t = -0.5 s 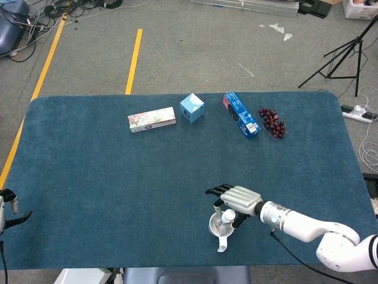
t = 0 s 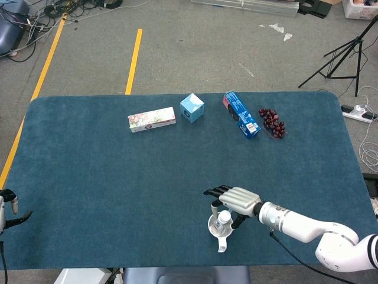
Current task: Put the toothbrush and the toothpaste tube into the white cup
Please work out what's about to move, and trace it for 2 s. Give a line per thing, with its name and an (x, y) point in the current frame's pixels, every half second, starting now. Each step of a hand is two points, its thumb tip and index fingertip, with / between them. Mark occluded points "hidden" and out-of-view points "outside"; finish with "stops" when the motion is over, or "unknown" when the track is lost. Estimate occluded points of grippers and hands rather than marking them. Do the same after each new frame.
right robot hand: (227, 225)/(216, 217) (227, 225)/(213, 217) (227, 227)/(212, 217) (233, 218)/(217, 207) (247, 202)/(233, 185)

